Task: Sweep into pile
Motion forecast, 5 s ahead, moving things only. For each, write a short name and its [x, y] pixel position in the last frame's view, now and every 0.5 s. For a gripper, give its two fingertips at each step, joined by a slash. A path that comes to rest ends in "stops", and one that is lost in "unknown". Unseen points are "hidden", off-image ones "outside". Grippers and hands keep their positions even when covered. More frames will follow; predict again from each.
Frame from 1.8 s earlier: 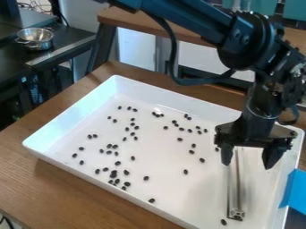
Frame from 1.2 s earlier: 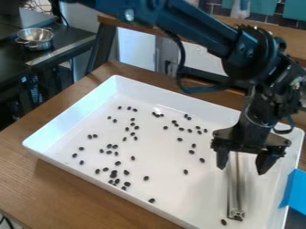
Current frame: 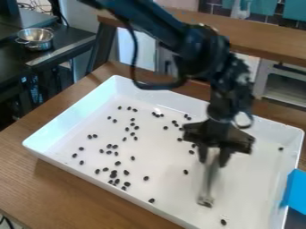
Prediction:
silver metal bar: [209, 172] [166, 154] [111, 143] [93, 137] [158, 114] [218, 132] [261, 152] [268, 160] [257, 156] [224, 145] [189, 133]
black beans: [155, 149] [152, 148] [141, 146] [133, 145] [132, 145] [132, 145] [132, 145] [132, 145] [132, 145] [128, 144] [121, 141]
robot gripper: [202, 163]/[221, 167] [159, 147]/[176, 151] [106, 134]/[122, 140] [88, 129]/[104, 134] [152, 109]/[168, 109] [209, 129]/[228, 129] [251, 149]/[272, 149] [258, 157]/[278, 157] [247, 152]/[267, 153] [216, 140]/[234, 141] [180, 128]/[197, 129]

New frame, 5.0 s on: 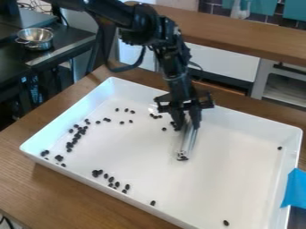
silver metal bar: [189, 133] [154, 125] [138, 119] [150, 117] [163, 115] [215, 149] [246, 178] [243, 197] [228, 195] [191, 182] [143, 166]
black beans: [121, 141] [110, 139] [102, 138] [98, 138] [93, 137] stops
robot gripper: [180, 128]/[197, 129] [147, 119]/[162, 121] [132, 115]/[147, 115] [143, 115]/[158, 112] [154, 116]/[170, 109] [204, 146]/[223, 142] [235, 170]/[256, 168] [232, 187]/[253, 187] [218, 186]/[239, 189] [185, 172]/[204, 176] [141, 155]/[157, 160]

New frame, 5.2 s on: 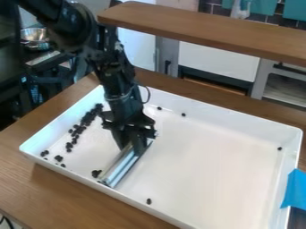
silver metal bar: [125, 161] [91, 145] [90, 132] [152, 141] [193, 165] [180, 190] [140, 180] [117, 161] [113, 142] [125, 130] [198, 144]
black beans: [90, 136] [84, 136] [80, 136] [80, 136] [80, 136] [80, 137] [78, 139] [75, 142] [71, 142] [68, 143] [68, 143]
white tray: [174, 156] [172, 157] [172, 158] [172, 158] [171, 159] [171, 160] [171, 163] [169, 165] [167, 166] stops
robot gripper: [123, 151]/[139, 156] [89, 134]/[104, 140] [85, 122]/[101, 126] [144, 135]/[162, 134] [183, 159]/[202, 159] [170, 179]/[190, 181] [132, 168]/[150, 171] [111, 150]/[128, 153] [108, 132]/[125, 134] [119, 121]/[136, 121] [189, 139]/[208, 139]

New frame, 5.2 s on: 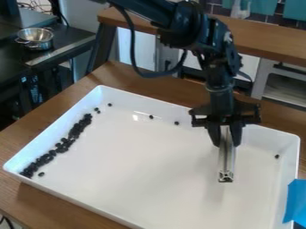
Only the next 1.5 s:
silver metal bar: [227, 150] [193, 138] [165, 134] [118, 124]
robot gripper: [217, 147]/[237, 146] [184, 135]/[201, 135] [159, 129]/[175, 131] [113, 118]/[128, 119]

